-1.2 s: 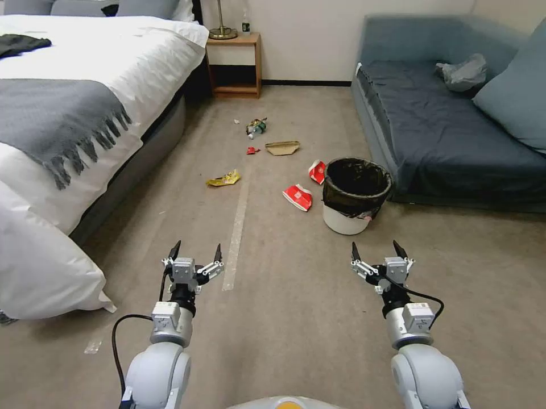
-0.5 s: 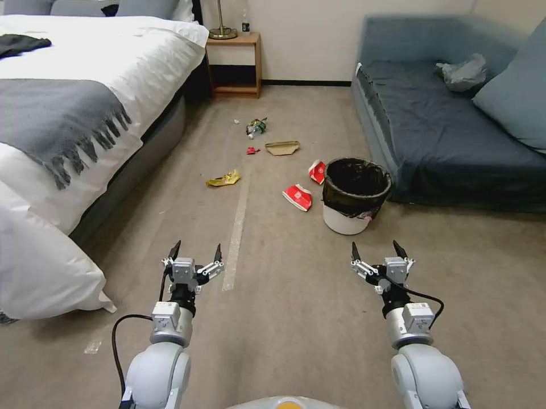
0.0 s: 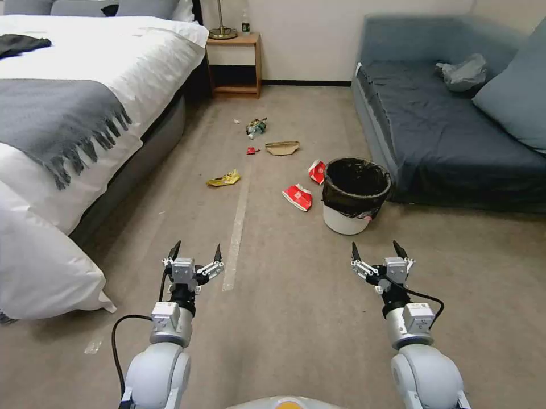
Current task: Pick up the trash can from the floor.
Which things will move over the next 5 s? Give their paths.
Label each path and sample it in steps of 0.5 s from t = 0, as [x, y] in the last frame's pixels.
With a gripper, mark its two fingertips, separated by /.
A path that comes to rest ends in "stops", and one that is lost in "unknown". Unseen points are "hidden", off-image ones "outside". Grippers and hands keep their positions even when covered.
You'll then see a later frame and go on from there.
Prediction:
white trash can with black liner: [355, 195] [355, 195] [351, 194] [346, 194] [317, 190] [299, 188] [297, 190] [298, 194] [299, 206] [300, 217] [301, 232]
robot's left gripper: [180, 242]/[219, 243] [103, 256]/[148, 242] [93, 255]/[138, 241] [94, 256]/[140, 243] [94, 257]/[141, 244] [94, 257]/[140, 243] [96, 257]/[142, 244] [99, 259]/[143, 245] [102, 258]/[145, 245] [106, 258]/[149, 245] [106, 258]/[149, 245]
robot's right gripper: [394, 239]/[354, 240] [411, 251]/[372, 251] [420, 251]/[383, 253] [425, 250]/[385, 251] [433, 246]/[393, 247] [436, 245]/[395, 246] stops

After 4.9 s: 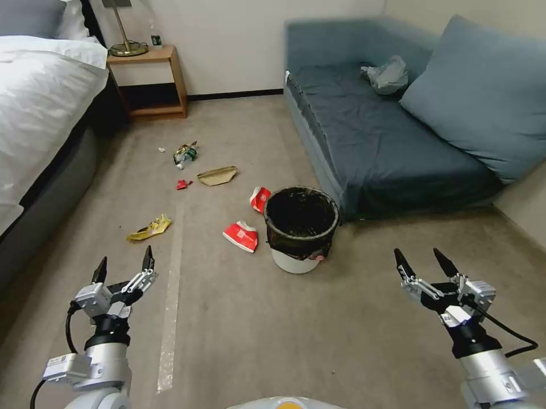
white trash can with black liner: [300, 228] [302, 245] [306, 265] [308, 283] [310, 292] [310, 292] [310, 292] [310, 292] [310, 292] [309, 294] [308, 298]
robot's left gripper: [106, 258]/[149, 245] [107, 258]/[150, 245] [107, 257]/[151, 245] [108, 256]/[151, 244] [111, 256]/[153, 243] [149, 229]/[186, 222] [209, 229]/[238, 229] [250, 240]/[277, 244] [254, 259]/[283, 264] [262, 271]/[283, 274] [272, 273]/[277, 274]
robot's right gripper: [437, 246]/[398, 247] [438, 246]/[399, 246] [441, 246]/[401, 247] [440, 246]/[400, 247] [441, 243]/[402, 245] [443, 241]/[404, 243] [468, 247]/[426, 246] [478, 253]/[435, 248] [481, 251]/[437, 247] [477, 250]/[433, 246] [476, 250]/[432, 247]

